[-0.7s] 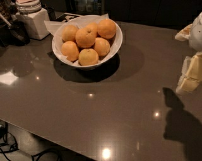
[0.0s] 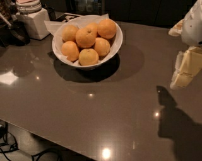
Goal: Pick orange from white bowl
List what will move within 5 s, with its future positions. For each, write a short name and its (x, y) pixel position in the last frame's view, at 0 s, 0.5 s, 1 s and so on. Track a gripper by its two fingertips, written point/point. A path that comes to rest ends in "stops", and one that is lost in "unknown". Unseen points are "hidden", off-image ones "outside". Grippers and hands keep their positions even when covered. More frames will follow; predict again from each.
robot gripper: (173, 87)/(169, 33) (160, 81)/(157, 27) (147, 75)/(144, 22) (135, 70)/(132, 17) (123, 65)/(122, 12) (112, 59)/(112, 8) (100, 51)/(102, 5) (89, 44)/(92, 2) (81, 39)/(87, 4) (77, 38)/(86, 8) (78, 40)/(88, 14)

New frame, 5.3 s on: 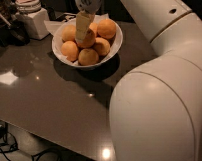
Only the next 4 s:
robot gripper: (79, 42)/(89, 18) (80, 45)/(89, 22) (81, 47)/(90, 25) (83, 48)/(89, 29) (82, 46)/(87, 31) (82, 45)/(86, 30) (82, 45)/(85, 28) (85, 46)/(88, 28) (88, 46)/(90, 28)

